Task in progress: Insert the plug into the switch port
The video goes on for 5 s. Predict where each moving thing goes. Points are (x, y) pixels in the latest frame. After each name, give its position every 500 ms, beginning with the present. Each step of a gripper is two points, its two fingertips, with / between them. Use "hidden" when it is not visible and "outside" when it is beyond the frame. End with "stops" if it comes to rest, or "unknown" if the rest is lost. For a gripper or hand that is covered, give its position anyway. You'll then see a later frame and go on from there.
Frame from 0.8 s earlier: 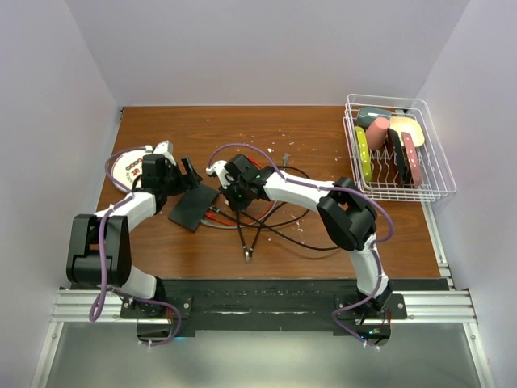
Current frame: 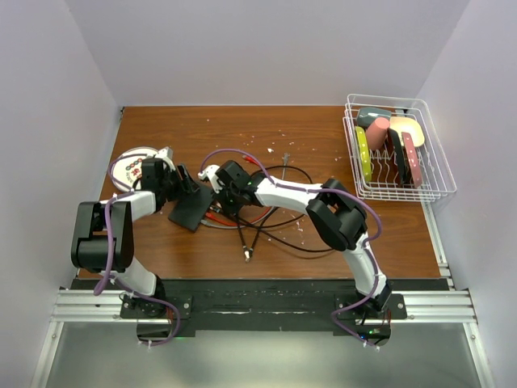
black network switch: (193, 207) (193, 207) (193, 207) (193, 207) (192, 206) (192, 205) (193, 205) (194, 203) (196, 200) (196, 197) (196, 194)
robot's left gripper: (184, 191)/(197, 186) (186, 190)/(197, 186) (186, 190)/(198, 186) (186, 190)/(198, 185) (186, 188)/(198, 184) (188, 188)/(200, 184) (190, 186)/(202, 183) (193, 184)/(203, 182) (196, 181)/(205, 179) (197, 179)/(206, 178) (197, 176)/(207, 175)
robot's right gripper: (226, 210)/(227, 210) (225, 206)/(225, 205) (225, 205)/(225, 205) (224, 205)/(224, 205) (223, 205)/(223, 204) (223, 204)/(223, 204) (223, 202)/(223, 202) (224, 200)/(224, 200) (225, 198)/(225, 197) (225, 196)/(225, 196) (224, 193)/(224, 193)

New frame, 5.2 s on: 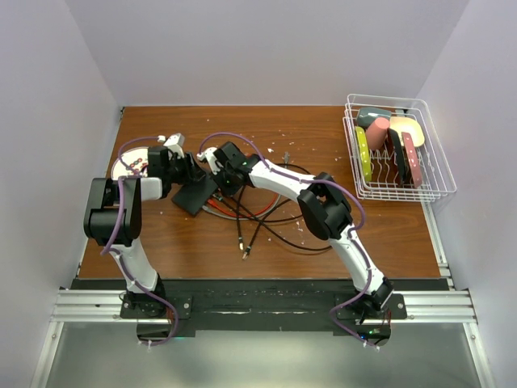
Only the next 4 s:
robot's left gripper: (197, 175)/(207, 174) (190, 178)/(209, 176) (177, 173)/(202, 170) (172, 160)/(198, 160) (169, 155)/(195, 157) (169, 152)/(194, 155) (168, 152)/(194, 155) (168, 155)/(194, 157) (164, 158)/(190, 157)
robot's right gripper: (223, 193)/(224, 193) (222, 194)/(222, 194) (212, 183)/(218, 177) (218, 183)/(236, 165) (240, 187)/(262, 168) (257, 191)/(280, 173) (261, 182)/(287, 169) (269, 178)/(297, 169) (280, 168)/(309, 162)

